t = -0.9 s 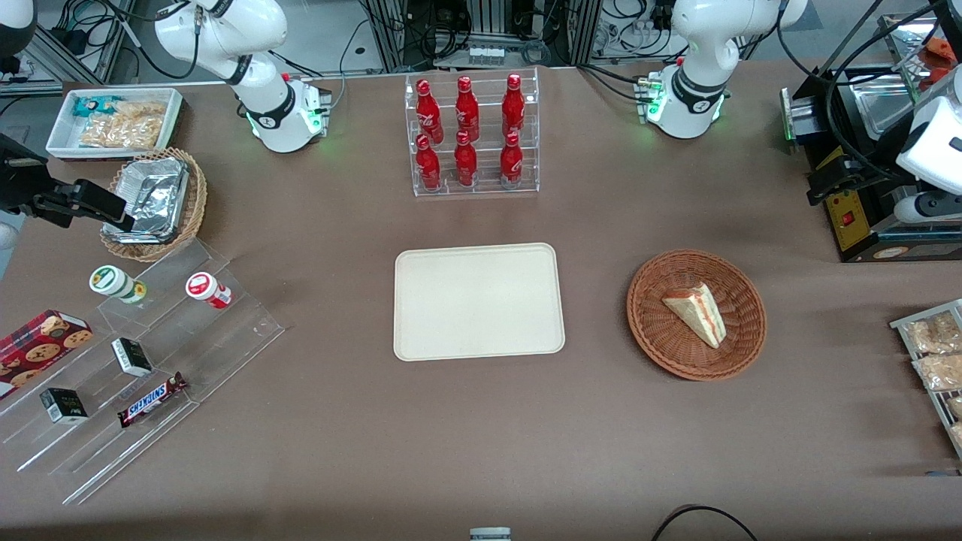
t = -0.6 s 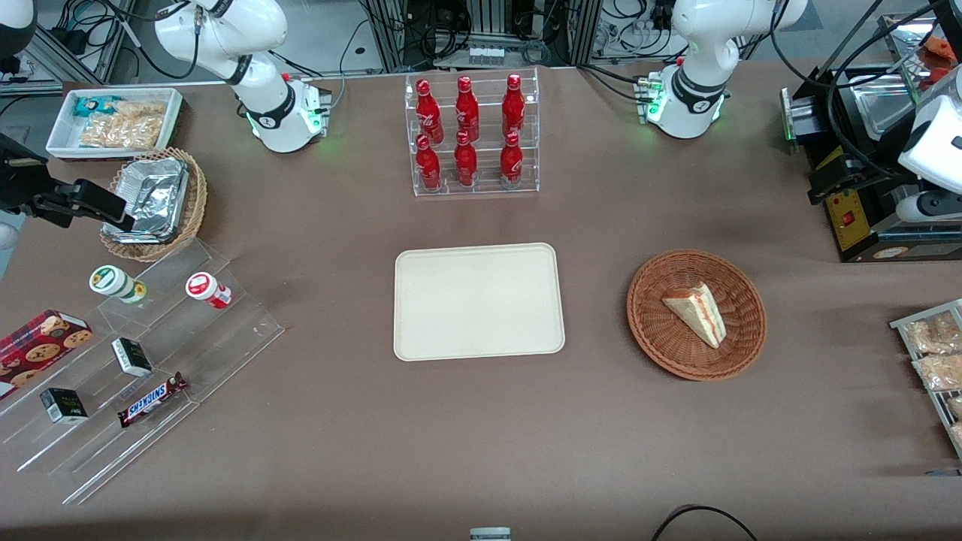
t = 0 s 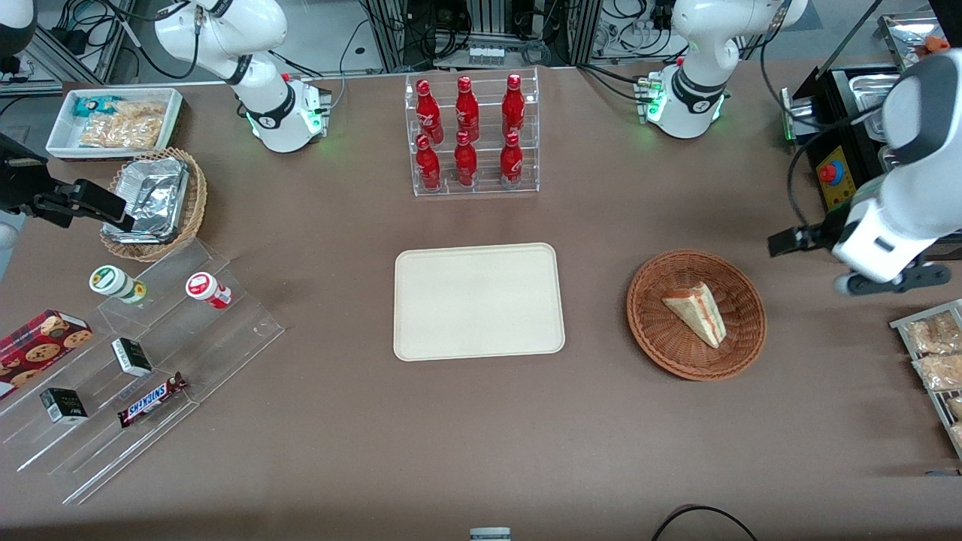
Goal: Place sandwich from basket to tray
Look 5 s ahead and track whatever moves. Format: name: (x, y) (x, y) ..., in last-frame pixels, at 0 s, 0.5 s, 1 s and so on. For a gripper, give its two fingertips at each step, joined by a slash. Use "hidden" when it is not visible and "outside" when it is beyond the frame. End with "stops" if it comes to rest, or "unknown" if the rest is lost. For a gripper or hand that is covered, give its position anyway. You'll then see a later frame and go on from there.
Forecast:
triangular sandwich: (697, 313) (697, 313) (697, 313) (697, 313) (697, 313) (685, 308) (670, 303) (584, 303) (513, 304) (499, 304) (485, 305)
gripper: (775, 249)/(829, 241) (717, 290)/(759, 274) (697, 305)/(726, 279) (687, 302)/(715, 276) (684, 308)/(704, 288) (697, 307)/(702, 302) (682, 289)/(688, 285) (572, 267)/(579, 266) (494, 275)/(500, 274) (479, 286)/(484, 285) (475, 286)/(485, 285)

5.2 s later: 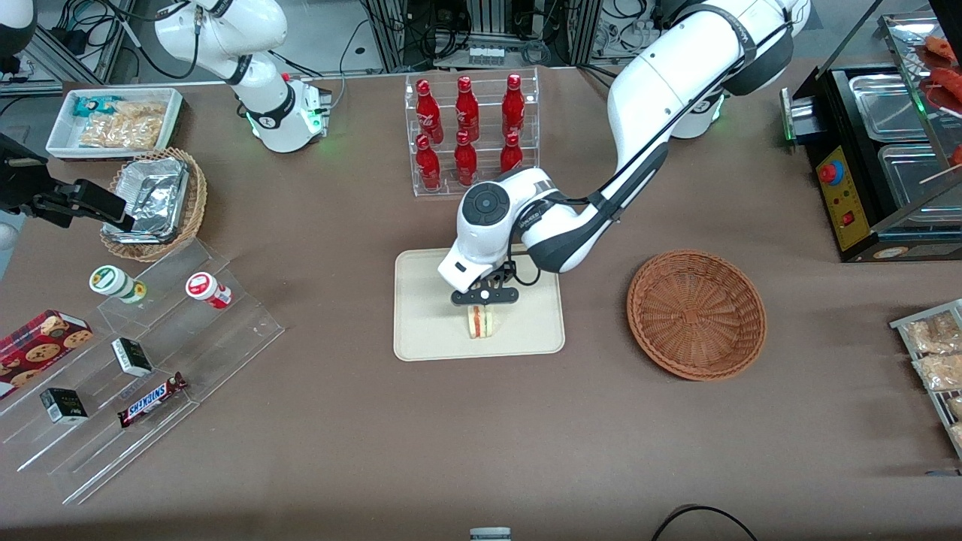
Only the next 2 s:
gripper: (469, 287)/(490, 286) (486, 300)/(530, 289) (589, 304)/(634, 279) (687, 268)/(738, 243) (739, 245)/(795, 224)

